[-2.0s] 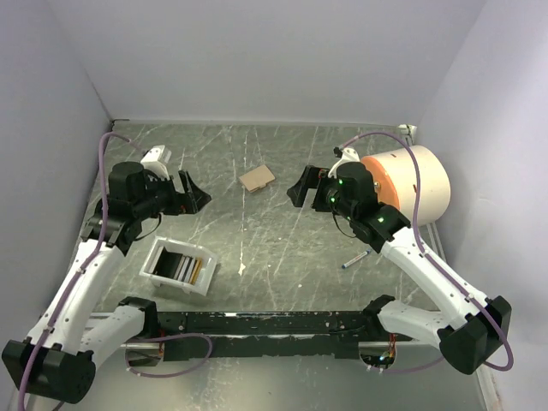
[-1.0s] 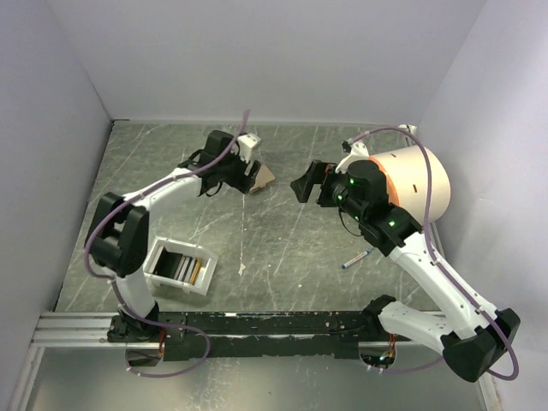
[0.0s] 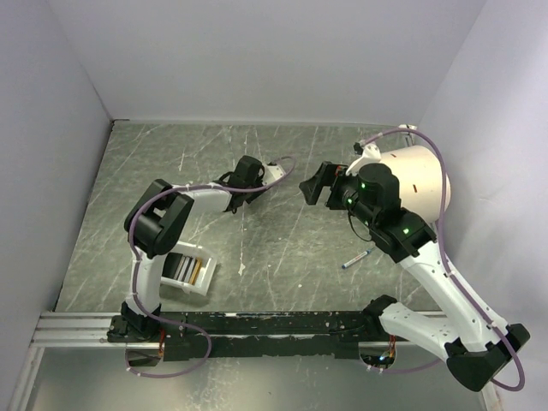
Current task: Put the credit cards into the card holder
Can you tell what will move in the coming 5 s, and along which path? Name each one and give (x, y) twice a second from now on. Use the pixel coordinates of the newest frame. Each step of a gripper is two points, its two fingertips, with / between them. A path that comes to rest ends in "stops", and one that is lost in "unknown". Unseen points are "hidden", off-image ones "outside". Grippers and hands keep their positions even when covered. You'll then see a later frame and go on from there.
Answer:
tan card holder: hidden hidden (263, 186) (276, 228) (276, 245) (273, 239) (269, 232) (268, 210) (262, 215) (259, 224) (259, 235)
robot's left gripper: (251, 185)/(256, 191) (251, 183)/(251, 183) (255, 190)/(255, 190) (263, 229)/(263, 229) (264, 244)/(264, 244) (262, 245)/(262, 245) (247, 212)/(254, 219) (242, 210)/(251, 216) (253, 213)/(253, 213) (251, 225)/(251, 225) (255, 232)/(255, 232)
robot's right gripper: (302, 184)/(331, 186) (305, 191)/(334, 194) (298, 197)/(319, 196) (287, 215)/(308, 199) (274, 239)/(286, 213) (275, 246)/(277, 238) (270, 232)/(271, 230) (282, 205)/(282, 204) (272, 212)/(274, 211) (278, 221)/(286, 221) (261, 236)/(270, 234)

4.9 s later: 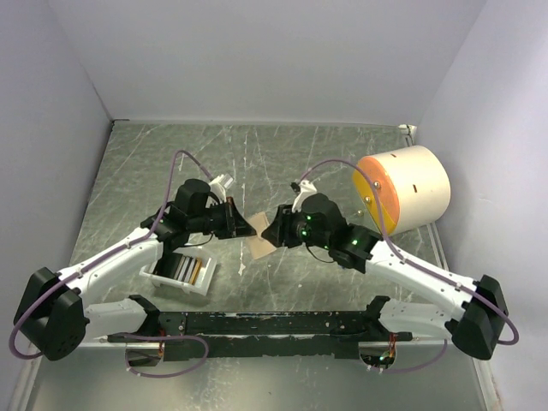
tan card holder: (259, 235) (259, 238) (259, 238) (262, 242) (265, 246) (262, 245) (262, 247) stops
robot's left gripper: (254, 232)/(254, 232) (256, 235)/(256, 235) (255, 236)/(255, 236) (254, 241)/(254, 241) (249, 247)/(258, 245) (239, 238)/(251, 237) (238, 241)/(250, 241) (242, 243)/(254, 242) (251, 239)/(261, 238) stops
robot's right gripper: (263, 234)/(272, 232) (255, 243)/(265, 240) (259, 239)/(265, 237) (269, 236)/(271, 235) (279, 246)/(280, 246) (274, 246)/(275, 246) (291, 246)/(292, 245) (298, 246)/(306, 246) (274, 234)/(285, 235) (264, 247)/(275, 247) (274, 253)/(283, 254)

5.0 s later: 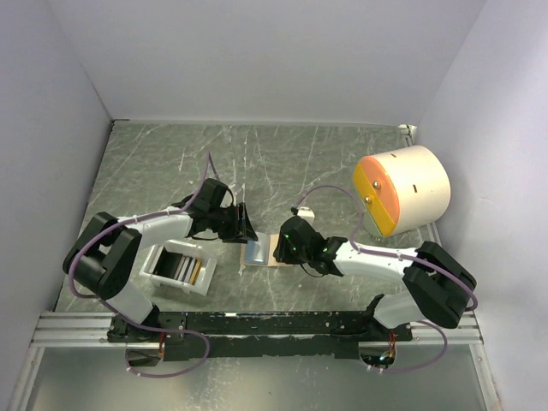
robot's left gripper: (247, 241)/(257, 239) (251, 240)/(261, 238) (257, 238)/(267, 235) (268, 239)/(276, 235) (250, 229)/(265, 227) (244, 236)/(260, 234) (247, 238)/(262, 236) (248, 240)/(263, 238) (250, 242)/(265, 239) (254, 245)/(267, 241) (258, 241)/(269, 236)

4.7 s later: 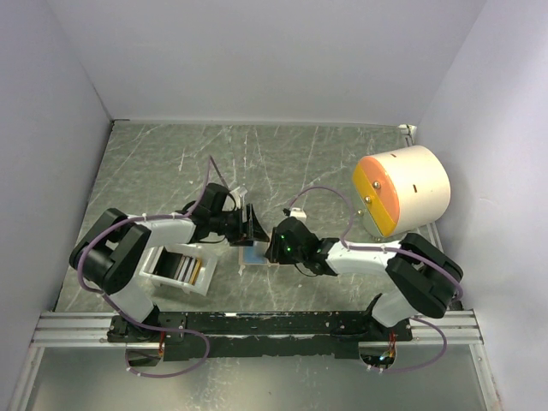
white tray of credit cards: (179, 266) (179, 266) (179, 266) (179, 266) (179, 266) (181, 265) (184, 262) (185, 259) (185, 259) (185, 258) (189, 255)
robot's left gripper: (256, 243)/(268, 239) (261, 241)/(273, 236) (270, 242)/(281, 238) (274, 242)/(285, 238) (241, 213)/(258, 211) (197, 240)/(216, 239) (195, 244)/(211, 241) (206, 234)/(219, 232) (184, 243)/(210, 239) (187, 251)/(208, 248) (207, 244)/(223, 244)

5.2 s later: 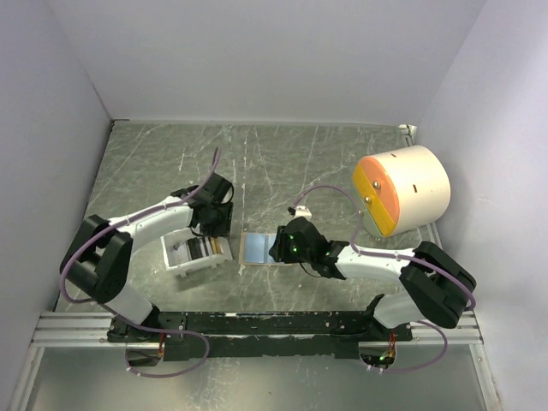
white tray of credit cards: (196, 250) (208, 242) (208, 242) (208, 242) (206, 243) (202, 243) (200, 243) (195, 242) (193, 241) (213, 237) (223, 234)
robot's left gripper: (218, 236)/(229, 237) (228, 227)/(241, 230) (200, 228)/(226, 227) (197, 242)/(223, 242) (187, 242)/(211, 242) (180, 241)/(202, 240) (172, 240)/(195, 239) (165, 238)/(189, 235) (177, 240)/(196, 241) (222, 228)/(234, 232) (222, 217)/(240, 219)

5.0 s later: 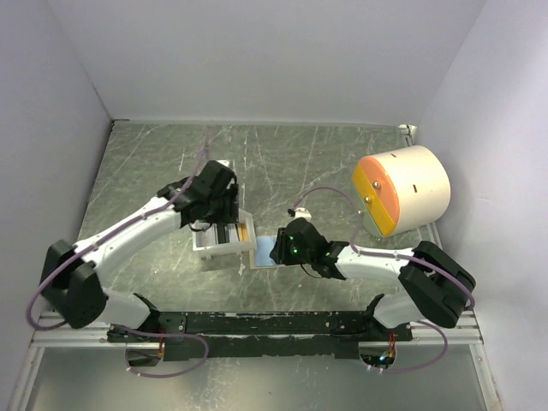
white tray of credit cards: (223, 234) (224, 233) (226, 226) (227, 221) (225, 223) (223, 225) stops
robot's left gripper: (219, 218)/(237, 218) (193, 251)/(209, 238) (196, 237)/(204, 230) (191, 227)/(195, 224) (186, 234)/(197, 227) (163, 210)/(173, 202) (172, 224)/(176, 219) (184, 231)/(187, 228) (189, 233)/(192, 229) stops
robot's right gripper: (271, 254)/(279, 254) (270, 254)/(279, 253) (267, 249)/(276, 248) (254, 238)/(267, 239) (236, 225)/(252, 228) (219, 221)/(237, 224) (217, 224)/(243, 228) (209, 223)/(235, 229) (201, 227)/(222, 232) (195, 228)/(213, 232) (199, 228)/(207, 230)

